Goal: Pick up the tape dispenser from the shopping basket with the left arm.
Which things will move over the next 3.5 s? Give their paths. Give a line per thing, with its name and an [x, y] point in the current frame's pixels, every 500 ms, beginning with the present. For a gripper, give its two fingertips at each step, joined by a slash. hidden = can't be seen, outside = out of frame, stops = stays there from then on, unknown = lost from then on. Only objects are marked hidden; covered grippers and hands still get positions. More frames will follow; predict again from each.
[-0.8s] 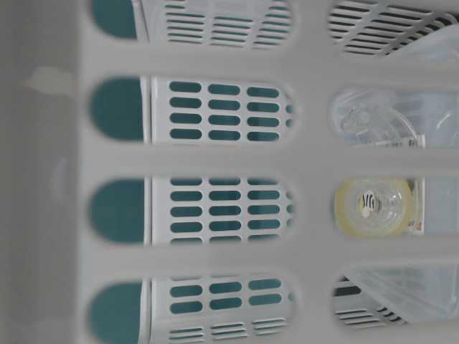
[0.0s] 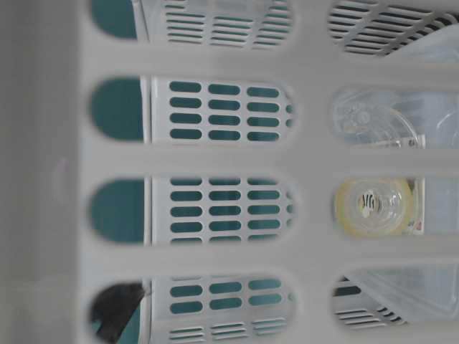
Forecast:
black robot gripper: [141, 285]/[145, 292] [214, 227]/[219, 237] [383, 211]/[370, 252] outside outside outside outside outside

